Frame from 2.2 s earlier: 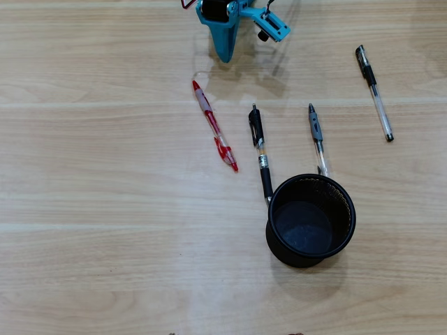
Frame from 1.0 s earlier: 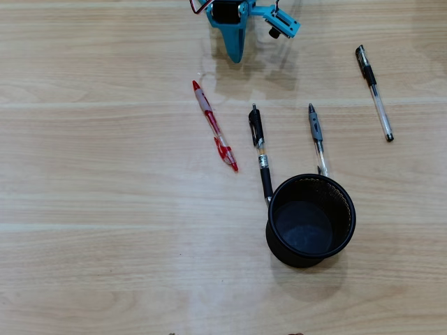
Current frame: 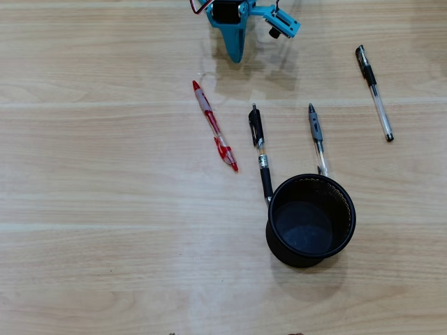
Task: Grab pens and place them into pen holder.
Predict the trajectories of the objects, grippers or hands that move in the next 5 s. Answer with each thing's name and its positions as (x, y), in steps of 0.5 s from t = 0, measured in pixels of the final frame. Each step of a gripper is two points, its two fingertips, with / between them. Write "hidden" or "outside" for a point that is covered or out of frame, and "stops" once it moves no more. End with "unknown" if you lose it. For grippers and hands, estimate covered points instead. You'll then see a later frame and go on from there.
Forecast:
red pen: (216, 126) (216, 126) (216, 126) (216, 126) (217, 126) (191, 107) (313, 148) (333, 191) (317, 231) (312, 232) (312, 232)
gripper: (237, 62)/(237, 62) (242, 73)/(226, 88) (222, 88)/(200, 103) (218, 97)/(196, 111) (216, 100)/(213, 103) (183, 96)/(179, 97) (298, 144)/(292, 145) (325, 210)/(320, 212) (331, 216)/(320, 219) (276, 123)/(264, 126) (278, 108)/(258, 117)

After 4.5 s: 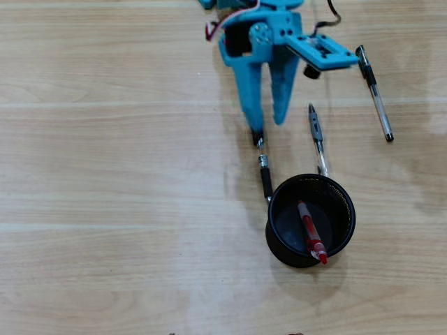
black retractable pen: (262, 156) (262, 156) (262, 156) hidden hidden hidden (259, 119) (247, 118) (211, 121) (203, 122) (203, 122)
gripper: (276, 123)/(264, 126) (278, 108)/(258, 117) (275, 129)/(256, 137) (266, 139)/(263, 140) (247, 114)/(246, 114) (249, 121)/(249, 121) (265, 137)/(265, 138) (267, 138)/(266, 138) (250, 118)/(247, 120) (201, 104)/(188, 122) (201, 107)/(189, 124)

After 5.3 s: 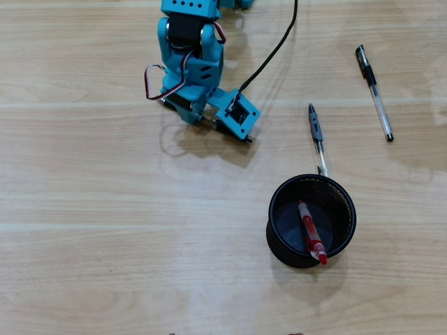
black retractable pen: (203, 121) (224, 147) (306, 204) (323, 225) (335, 212) stops
clear pen with grey grip: (320, 147) (320, 147) (320, 147) (320, 147) (320, 147) (320, 147) (320, 146) (323, 142) (342, 126) (341, 185) (294, 215)
gripper: (201, 111)/(197, 117) (215, 144)/(212, 146) (298, 205)/(292, 206) (329, 226)/(321, 228) (341, 208)/(329, 212) (303, 83)/(285, 94) (322, 126)/(309, 133) (319, 128)/(316, 130) (331, 88)/(327, 90) (343, 189)/(338, 191) (335, 207)/(319, 211)

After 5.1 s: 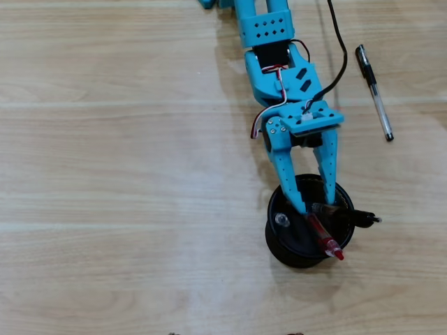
clear pen with grey grip: (284, 218) (305, 235) stops
clear pen with black cap: (374, 93) (374, 93) (374, 93) (376, 93) (382, 95) (378, 117) (330, 178) (321, 207) (322, 221) stops
gripper: (328, 207)/(312, 210) (368, 138)/(359, 145) (360, 61)/(347, 69) (389, 87)/(376, 95) (392, 95)/(389, 97) (410, 122)/(408, 124) (328, 177)/(323, 178) (336, 205)/(328, 207) (346, 178)/(337, 181) (259, 63)/(259, 67) (241, 60)/(241, 64)

